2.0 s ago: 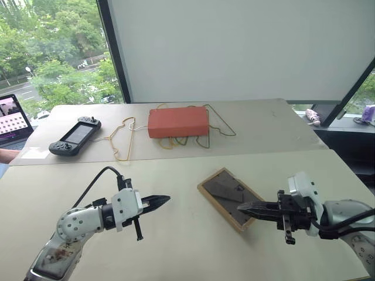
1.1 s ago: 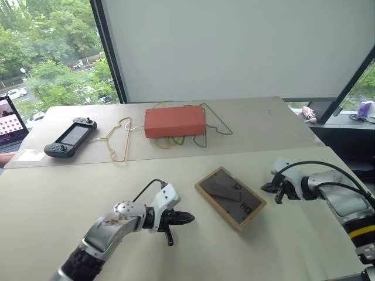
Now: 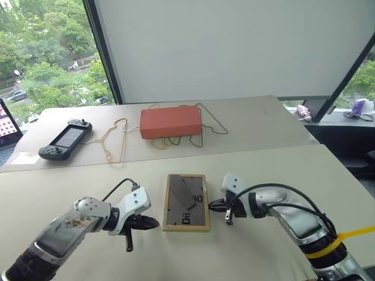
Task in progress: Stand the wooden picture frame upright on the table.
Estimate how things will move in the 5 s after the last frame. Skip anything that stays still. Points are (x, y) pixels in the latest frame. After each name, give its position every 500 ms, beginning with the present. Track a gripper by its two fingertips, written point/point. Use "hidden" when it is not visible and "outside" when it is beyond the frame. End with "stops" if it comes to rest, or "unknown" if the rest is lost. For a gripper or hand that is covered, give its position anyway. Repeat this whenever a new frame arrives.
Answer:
wooden picture frame: (187, 203) (178, 203) (173, 211) (171, 210) (174, 209) (170, 209) (164, 209) (162, 207) (160, 201) (162, 200) (168, 208)
left gripper: (159, 223)/(159, 225) (162, 221)/(162, 223) (148, 231)/(148, 233) (148, 230)/(148, 232) (137, 207)/(137, 221) (145, 193)/(143, 215) (158, 193)/(152, 218) (161, 199)/(157, 210) (161, 199)/(158, 206) (163, 198)/(160, 205) (170, 210)/(166, 216)
right gripper: (208, 205)/(208, 207) (199, 210)/(199, 212) (199, 219)/(199, 221) (194, 217)/(194, 219) (198, 220)/(198, 221) (193, 221)/(193, 222) (184, 222)/(184, 224) (192, 210)/(192, 212) (207, 180)/(207, 181) (197, 174)/(197, 176) (172, 188)/(172, 190)

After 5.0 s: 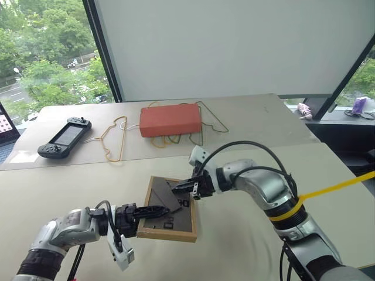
wooden picture frame: (168, 208) (168, 206) (169, 203) (169, 200) (171, 193) (167, 194) (165, 194) (165, 190) (167, 183) (203, 156) (210, 170)
left gripper: (170, 210)/(166, 216) (169, 208)/(166, 214) (169, 205)/(166, 211) (168, 203)/(165, 208) (169, 197)/(166, 203) (168, 196)/(165, 203) (165, 196)/(162, 202) (166, 191)/(163, 198) (162, 182)/(164, 196) (158, 182)/(166, 203) (161, 185)/(169, 206)
right gripper: (172, 188)/(172, 190) (170, 189)/(169, 195) (167, 187)/(164, 196) (163, 184)/(159, 197) (169, 176)/(161, 193) (210, 169)/(206, 184) (196, 170)/(196, 197) (178, 205)/(173, 185) (180, 190)/(178, 182) (206, 158)/(206, 152) (221, 167)/(220, 170)

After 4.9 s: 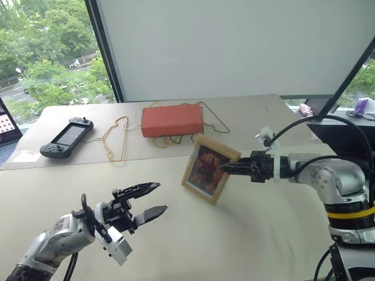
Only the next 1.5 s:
left gripper: (161, 184)/(168, 205) (163, 185)/(171, 207) (149, 174)/(162, 198) (131, 187)/(111, 188)
right gripper: (221, 164)/(219, 167) (224, 175)/(221, 180) (259, 200)/(250, 209) (277, 198)/(257, 196)

